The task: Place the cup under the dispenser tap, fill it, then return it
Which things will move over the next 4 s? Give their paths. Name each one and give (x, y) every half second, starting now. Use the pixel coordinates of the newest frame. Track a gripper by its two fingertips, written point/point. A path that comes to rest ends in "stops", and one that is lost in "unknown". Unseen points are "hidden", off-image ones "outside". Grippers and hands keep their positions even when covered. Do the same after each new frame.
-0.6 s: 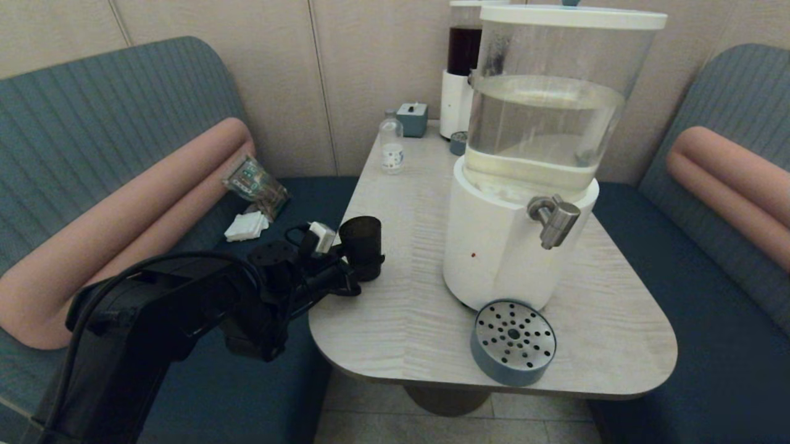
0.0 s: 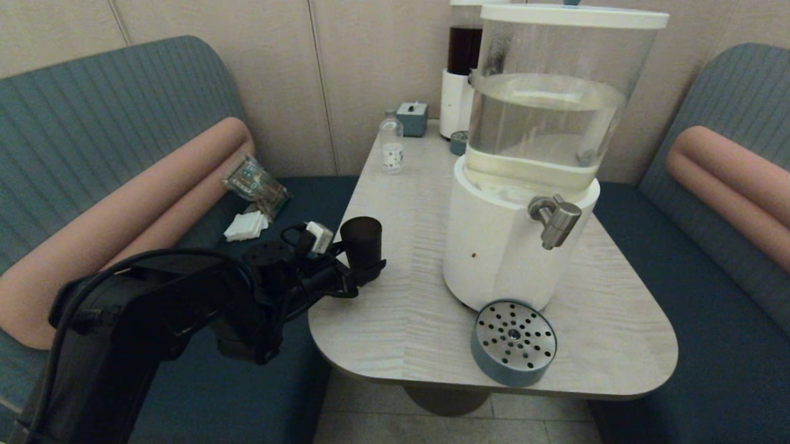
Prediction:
black robot gripper: (349, 244)/(386, 261) (328, 247)/(362, 266) (307, 250)/(337, 270) outside outside outside outside outside outside

